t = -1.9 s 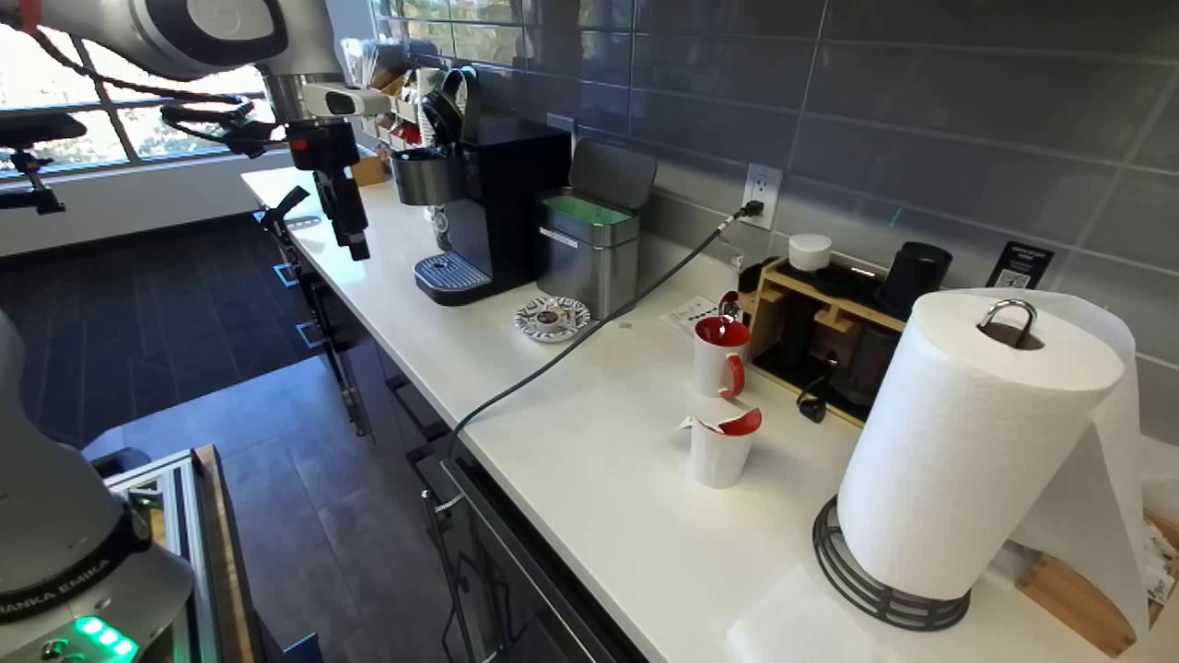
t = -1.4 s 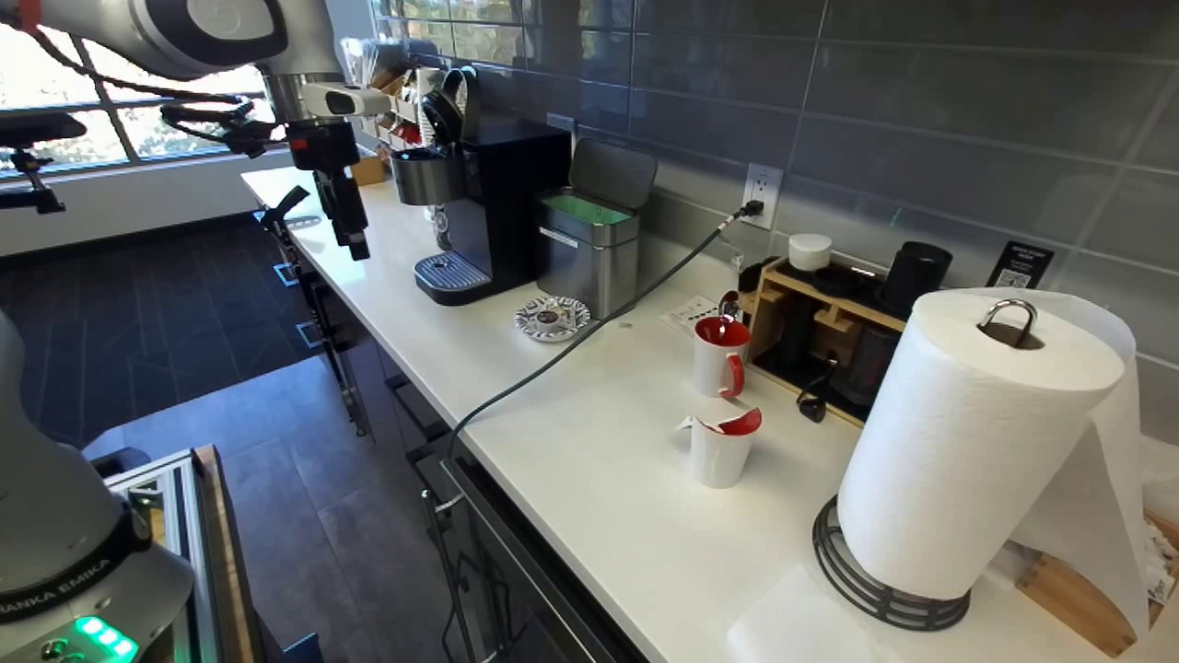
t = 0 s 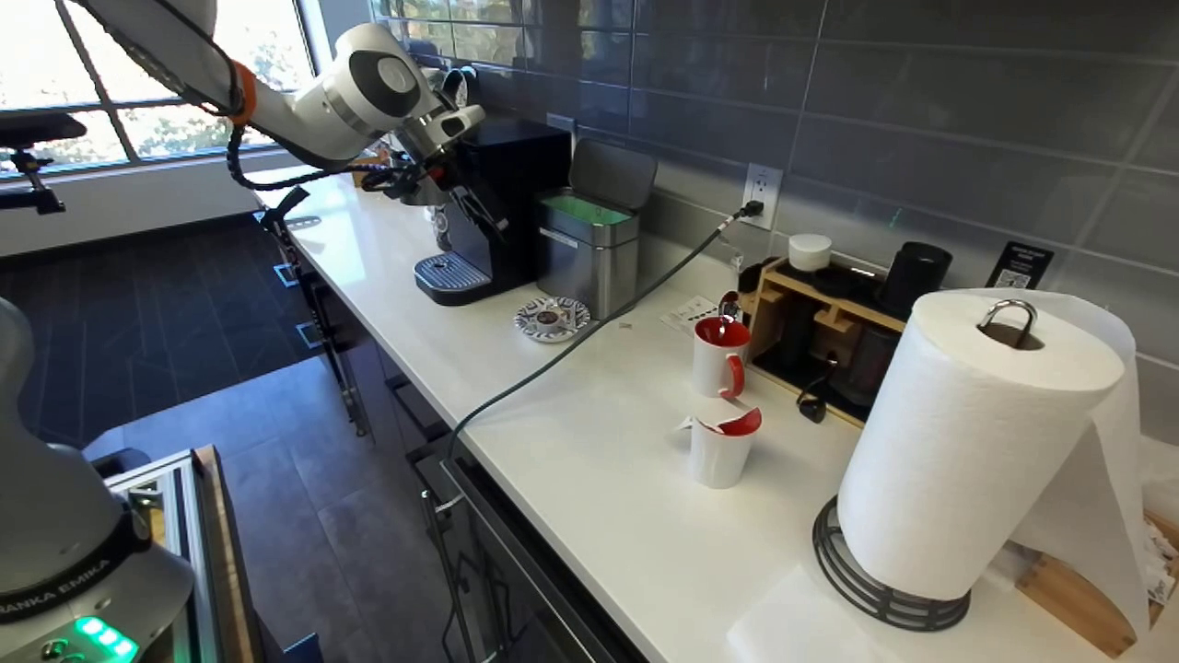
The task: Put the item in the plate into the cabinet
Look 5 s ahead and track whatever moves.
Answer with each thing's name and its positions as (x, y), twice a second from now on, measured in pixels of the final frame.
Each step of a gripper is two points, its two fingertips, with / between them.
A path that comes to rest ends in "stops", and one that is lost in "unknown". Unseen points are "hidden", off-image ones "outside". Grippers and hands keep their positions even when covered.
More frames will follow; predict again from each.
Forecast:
gripper: (513, 239)/(496, 239) (517, 247)/(494, 244) (524, 271)/(491, 260) (543, 290)/(511, 280) (552, 284)/(520, 274) (566, 293)/(534, 283) (568, 308)/(538, 296) (572, 310)/(545, 298) (574, 309)/(558, 303) (568, 308)/(568, 308) (569, 297)/(569, 297)

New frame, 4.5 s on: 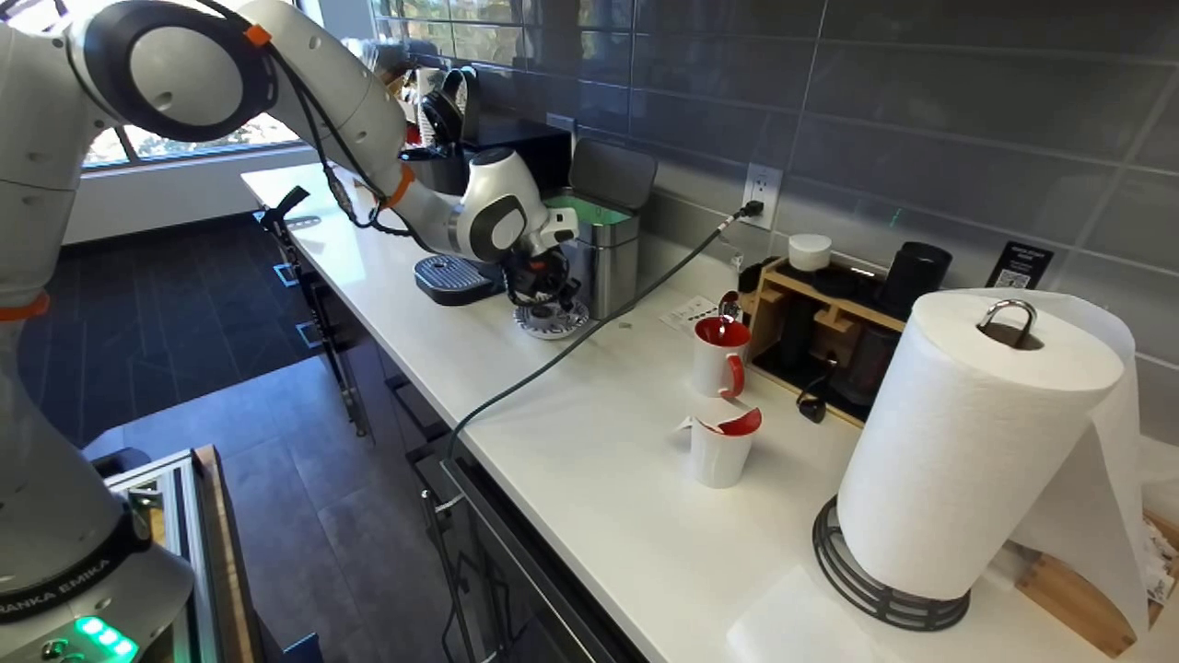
crumpled white wrapper: (562, 315) (560, 306) (582, 288) (605, 269) (624, 247) (617, 213) (620, 264) (626, 242) (645, 138) (672, 57) hidden
gripper: (568, 308)/(568, 308) (569, 294)/(568, 294) (573, 265)/(573, 265) (587, 241)/(587, 241) (636, 234)/(636, 233) (627, 194)/(627, 194) (643, 272)/(642, 272) (634, 229)/(634, 229) (651, 112)/(651, 112) (687, 15)/(687, 14) outside

